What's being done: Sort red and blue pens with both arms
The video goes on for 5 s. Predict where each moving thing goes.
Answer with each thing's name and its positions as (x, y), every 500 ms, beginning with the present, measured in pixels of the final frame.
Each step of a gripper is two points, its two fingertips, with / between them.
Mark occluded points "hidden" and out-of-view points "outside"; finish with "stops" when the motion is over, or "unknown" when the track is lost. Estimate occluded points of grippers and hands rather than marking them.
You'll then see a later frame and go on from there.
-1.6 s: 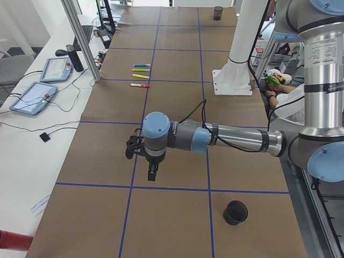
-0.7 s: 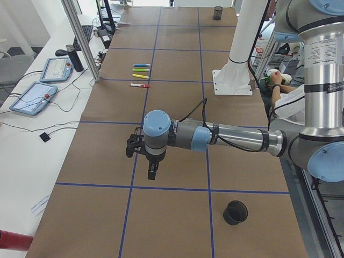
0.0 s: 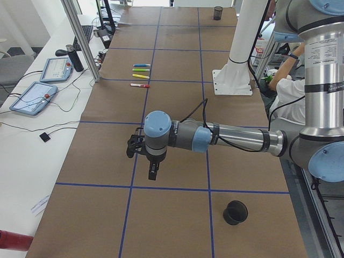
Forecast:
robot's left gripper: (153, 177)/(157, 158) (153, 176)/(157, 158) (153, 173)/(158, 155) (153, 171)/(158, 152) (153, 169)/(157, 151) (149, 150)/(153, 133) (144, 121)/(149, 107) (145, 99)/(149, 89) (141, 94)/(144, 84) (144, 90)/(147, 82) (146, 88)/(148, 82)

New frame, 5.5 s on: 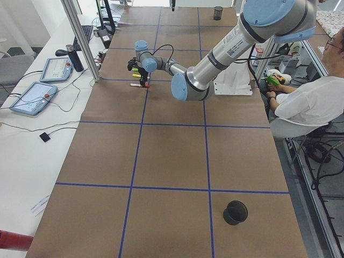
white marker with red cap: (140, 85) (140, 85) (140, 85) (140, 85) (139, 84) (137, 86) (133, 92) (124, 103) (118, 119) (113, 137) (121, 177)
robot's left gripper: (144, 88)/(146, 82) (145, 88)/(147, 83) (145, 89)/(147, 84) (145, 89)/(146, 86) (146, 88)/(146, 87) (145, 88)/(145, 86) (140, 92)/(141, 91) (132, 103)/(133, 102) (123, 126)/(124, 124) (120, 152)/(120, 149) (132, 180)/(131, 177)

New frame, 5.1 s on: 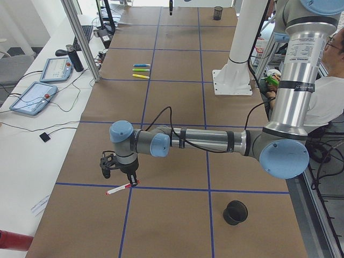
white marker with red cap: (123, 188) (137, 193) (151, 199) hidden hidden hidden hidden hidden (240, 195) (241, 198) (242, 202)
robot's left gripper: (134, 185)/(133, 182) (145, 189)/(143, 186) (163, 193)/(161, 190) (197, 201)/(194, 198) (215, 195)/(212, 193) (224, 187)/(221, 186) (233, 182)/(230, 181) (237, 184)/(233, 183) (240, 187)/(236, 186) (244, 191)/(240, 190) (246, 194)/(242, 192)

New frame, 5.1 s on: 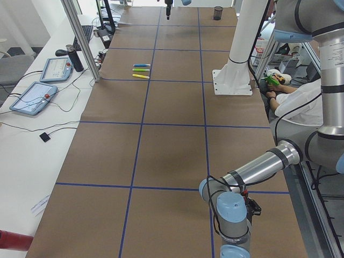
white marker with red cap: (242, 203) (240, 205) (238, 207) (236, 209) stops
robot's left gripper: (246, 194)/(242, 193) (247, 196)/(243, 195) (247, 198)/(232, 194) (232, 201)/(212, 191) (209, 208)/(193, 193) (188, 210)/(178, 191) (162, 208)/(160, 185) (147, 198)/(148, 175) (143, 193)/(146, 171) (135, 180)/(140, 159) (134, 175)/(139, 155)
robot's right gripper: (168, 21)/(169, 17) (168, 21)/(169, 17) (168, 21)/(169, 17) (168, 21)/(169, 17) (168, 23)/(170, 19) (167, 24)/(168, 20) (161, 26)/(161, 22) (153, 38)/(155, 33) (150, 52)/(152, 47) (147, 63)/(150, 57) (146, 68)/(149, 63)

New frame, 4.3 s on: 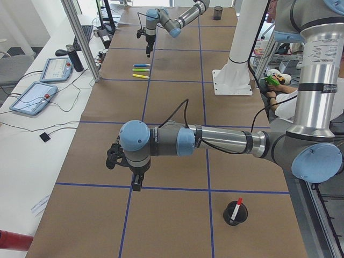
blue pen: (142, 66) (142, 66) (142, 63) (141, 59) (141, 54) (142, 39) (149, 28) (159, 18) (171, 13) (183, 10) (195, 7)
robot's left gripper: (138, 184)/(143, 163) (134, 176)/(139, 156) stops
robot's right gripper: (148, 60)/(151, 54) (146, 67)/(148, 61) (148, 69)/(149, 65) (148, 67)/(149, 66) (147, 56)/(148, 56) (148, 40)/(148, 39) (156, 26)/(156, 25) (165, 18)/(165, 16) (179, 15)/(179, 13) (190, 9)/(190, 8) (200, 5)/(200, 4)

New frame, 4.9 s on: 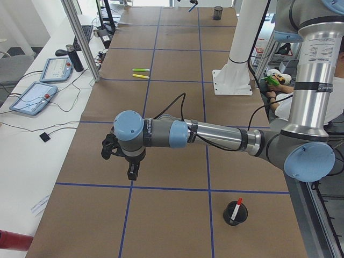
blue pen: (192, 8) (202, 5) (211, 3) (218, 2) (220, 3) (220, 3) (219, 4) (218, 6) (218, 10) (218, 13) (218, 13)
robot's left gripper: (135, 176)/(139, 155) (136, 172)/(139, 151) (135, 168)/(138, 148) (135, 163)/(138, 143) (134, 160)/(138, 140) (134, 159)/(138, 139) (134, 157)/(138, 137) (134, 157)/(138, 137) (135, 158)/(138, 138) (138, 161)/(141, 141) (140, 164)/(143, 143)
robot's right gripper: (197, 6)/(197, 5) (207, 3)/(207, 2) outside outside outside outside outside (221, 1)/outside (216, 2)/outside (203, 6)/(203, 3) (190, 8)/(188, 5)

